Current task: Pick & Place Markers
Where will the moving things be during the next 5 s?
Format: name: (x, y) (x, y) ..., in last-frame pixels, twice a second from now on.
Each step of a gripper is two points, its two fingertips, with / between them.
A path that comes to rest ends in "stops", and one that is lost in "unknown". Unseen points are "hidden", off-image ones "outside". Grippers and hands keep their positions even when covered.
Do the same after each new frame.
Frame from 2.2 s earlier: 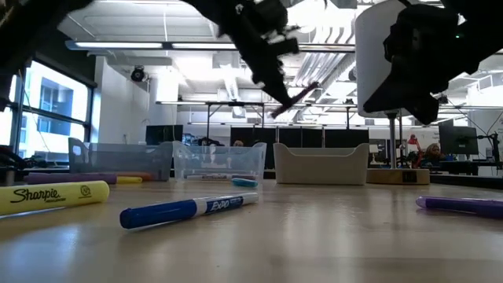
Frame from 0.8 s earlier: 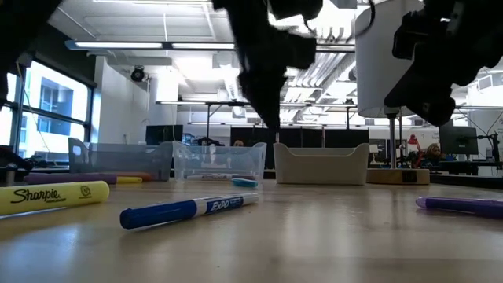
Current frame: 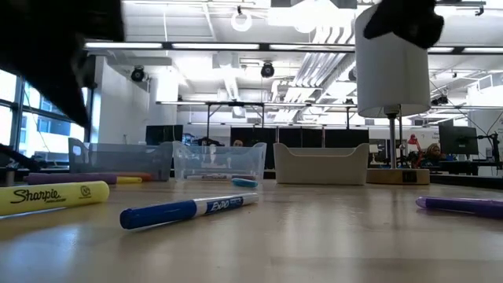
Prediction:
glossy purple highlighter: (468, 207) (468, 207) (469, 206) (470, 205) (469, 205) (467, 204) (467, 204) (442, 198) (322, 141) (202, 70) hidden
robot's left gripper: (90, 126)/(90, 126) (41, 129)/(41, 129) (20, 133)/(20, 133) (15, 133)/(15, 133) (13, 133)/(13, 133) (14, 133)/(14, 133) (16, 128)/(16, 128) (11, 127)/(11, 127) outside outside (11, 140)/(11, 140)
robot's right gripper: (367, 36)/(367, 36) (459, 117)/(459, 117) outside outside outside outside outside outside (315, 142)/(317, 143) (177, 74)/(179, 76) (156, 119)/(160, 121)

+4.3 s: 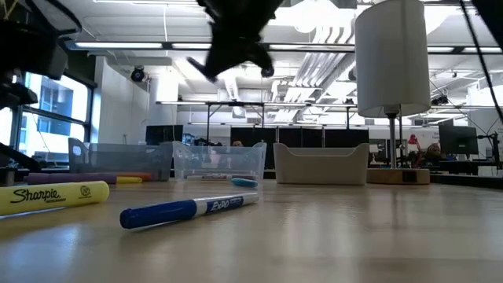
matte purple marker: (71, 179) (71, 179) (71, 179) (71, 179) (71, 179) (71, 179) (74, 179) (100, 150) (191, 94) (293, 89) (317, 108)
robot's left gripper: outside (13, 142)/(13, 142) (10, 141)/(10, 140) (21, 142)/(22, 141) (29, 148)/(33, 145) (49, 159)/(60, 161) (65, 184)/(74, 186) (80, 177)/(86, 177) (197, 81)/(202, 77) (304, 93)/(308, 90) (307, 130)/(313, 127)
robot's right gripper: (206, 76)/(208, 77) (154, 107)/(155, 108) (154, 123)/(158, 126) (184, 97)/(187, 99) (239, 125)/(239, 125) (306, 100)/(306, 100) (350, 106)/(350, 106) outside (484, 148)/(484, 148) (420, 128)/(420, 128) (392, 133)/(392, 133)

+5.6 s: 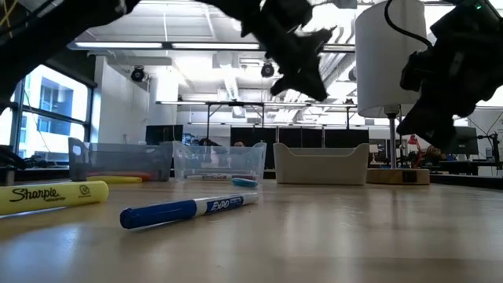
blue Expo marker: (189, 210) (189, 210) (189, 210) (189, 210) (189, 210) (189, 210) (205, 198) (225, 184) (234, 178) stops
teal pen: (244, 182) (244, 182) (244, 182) (244, 182) (244, 182) hidden hidden (254, 180) (260, 181) (269, 184) (273, 185)
robot's left gripper: (321, 104)/(325, 101) (356, 112)/(356, 112) (260, 135)/(260, 135) (144, 116)/(144, 116) (111, 125)/(111, 125) (101, 126)/(101, 126) (95, 133)/(95, 133) (106, 122)/(106, 122) (106, 120)/(106, 120) (107, 120)/(107, 120) (113, 123)/(111, 120)
robot's right gripper: (396, 131)/(396, 131) (428, 122)/(428, 122) (401, 78)/(401, 78) (299, 56)/(299, 56) (253, 107)/(248, 108) (256, 202)/(239, 195) (253, 210)/(251, 209) (254, 110)/(254, 110) (237, 114)/(237, 114) (242, 113)/(242, 113) (255, 121)/(255, 121)

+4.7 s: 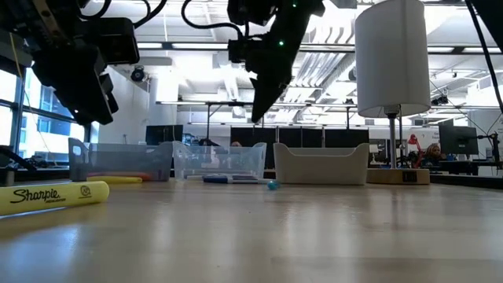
robot's left gripper: (107, 120)/(107, 120) (116, 124)/(115, 120) (130, 126)/(129, 122) (130, 131)/(129, 128) (130, 131)/(129, 128) (128, 132)/(128, 128) (128, 132)/(127, 129) stops
robot's right gripper: (251, 120)/(251, 120) (253, 129)/(253, 129) (251, 167)/(254, 166) (257, 170)/(258, 170) (254, 177)/(254, 177) (257, 168)/(257, 168) (254, 136)/(254, 136) (260, 160)/(260, 160) (256, 171)/(256, 171) (266, 177)/(266, 177) (267, 185)/(267, 185)

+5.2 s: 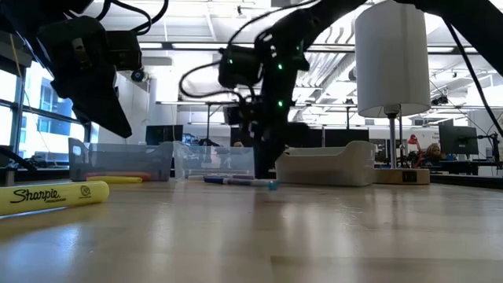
blue Expo marker: (238, 182) (226, 183) (214, 184) (202, 185) (214, 152) (226, 119) (242, 159) (222, 175) stops
robot's left gripper: (129, 135)/(129, 132) (123, 135)/(122, 132) (116, 135)/(115, 132) (116, 136)/(115, 132) (116, 136)/(115, 132) (114, 139)/(113, 136) (116, 140)/(115, 137) (115, 143)/(113, 132) (133, 117)/(145, 110) (84, 152)/(109, 148) (84, 171)/(109, 171)
robot's right gripper: (258, 179)/(258, 179) (227, 144)/(228, 144) (213, 178)/(219, 178) (230, 200)/(231, 199) (219, 183)/(220, 182) (225, 119)/(225, 118) (235, 123)/(237, 123) (261, 73)/(263, 76) (305, 103)/(305, 104) (341, 108)/(341, 108) (352, 89)/(352, 89)

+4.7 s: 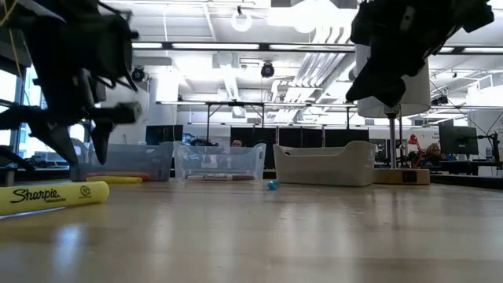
slim yellow highlighter: (114, 180) (122, 180) (130, 180) (137, 180) (144, 181) (161, 182) (168, 116) hidden hidden hidden hidden
robot's left gripper: (77, 163)/(103, 161) (91, 174)/(115, 173) (100, 182)/(124, 181) (126, 187)/(148, 184) (120, 194)/(135, 194) (144, 190)/(147, 190) (156, 117)/(158, 117) (119, 100)/(121, 100) (116, 105)/(130, 107) (148, 107)/(168, 99) (87, 154)/(113, 150)
robot's right gripper: (346, 97)/(346, 97) (357, 91)/(356, 91) (363, 95)/(363, 95) (362, 95)/(362, 96) (363, 96)/(363, 96) (364, 96)/(364, 96) (363, 95)/(363, 96) (366, 94)/(366, 94) (383, 90)/(383, 91) (383, 97)/(382, 97) (370, 97)/(370, 97)

